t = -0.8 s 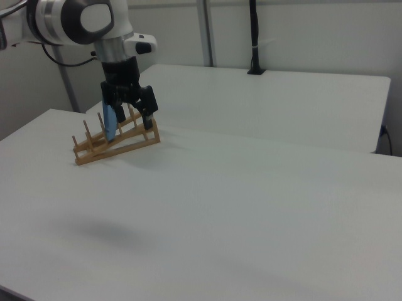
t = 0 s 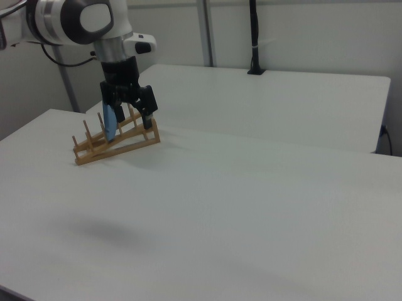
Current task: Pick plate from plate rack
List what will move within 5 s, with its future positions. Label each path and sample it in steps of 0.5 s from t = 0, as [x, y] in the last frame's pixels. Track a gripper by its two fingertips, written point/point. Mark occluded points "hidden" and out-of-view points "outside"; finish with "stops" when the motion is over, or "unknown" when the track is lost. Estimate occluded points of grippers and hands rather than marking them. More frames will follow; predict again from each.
blue plate: [109, 113] [109, 113] [109, 113] [109, 113] [109, 113] [109, 111] [110, 106] [110, 101] [110, 109] [111, 119] [106, 158]
gripper: [148, 129]/[123, 123] [135, 110]/[109, 106] [126, 96]/[104, 95] [107, 96]/[92, 99] [118, 108]/[106, 111] [118, 106]/[108, 107] [115, 109]/[114, 109] [115, 102]/[115, 102] [119, 74]/[118, 74] [134, 94]/[133, 93] [136, 152]/[135, 152]

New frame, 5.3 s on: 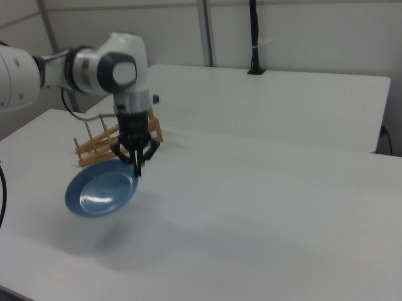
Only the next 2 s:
blue plate: [102, 188] [112, 215] [115, 223] stops
gripper: [139, 177]/[138, 177] [148, 205]/[147, 205] [156, 211]/[147, 213] [166, 167]/[135, 171] [143, 129]/[115, 125]

